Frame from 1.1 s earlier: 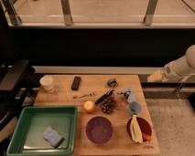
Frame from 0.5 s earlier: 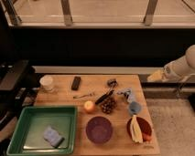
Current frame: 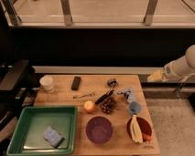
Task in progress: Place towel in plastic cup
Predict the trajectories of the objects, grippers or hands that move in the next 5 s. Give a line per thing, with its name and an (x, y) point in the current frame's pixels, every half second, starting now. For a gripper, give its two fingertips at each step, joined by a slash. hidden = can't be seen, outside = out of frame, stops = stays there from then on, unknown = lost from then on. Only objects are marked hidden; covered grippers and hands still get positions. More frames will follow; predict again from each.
light blue towel: (128, 95) (128, 95) (128, 95) (128, 95) (128, 95) (128, 95) (128, 95) (128, 95) (128, 95) (131, 94) (136, 97)
robot's right gripper: (164, 82)/(149, 82) (164, 82)/(149, 82) (164, 82)/(149, 82) (160, 81)/(145, 82) (145, 86)/(132, 89) (140, 88)/(126, 91) (137, 88)/(123, 91) (136, 92)/(123, 94) (132, 92)/(128, 93) (134, 89)/(133, 89) (141, 96)/(140, 96)

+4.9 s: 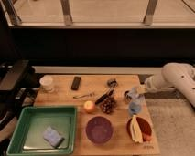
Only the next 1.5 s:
light blue towel: (135, 95) (139, 105) (136, 108) (134, 107)
robot's right gripper: (140, 93)/(139, 93) (144, 104)/(143, 104) (144, 107)/(137, 110) (144, 106)/(129, 111)

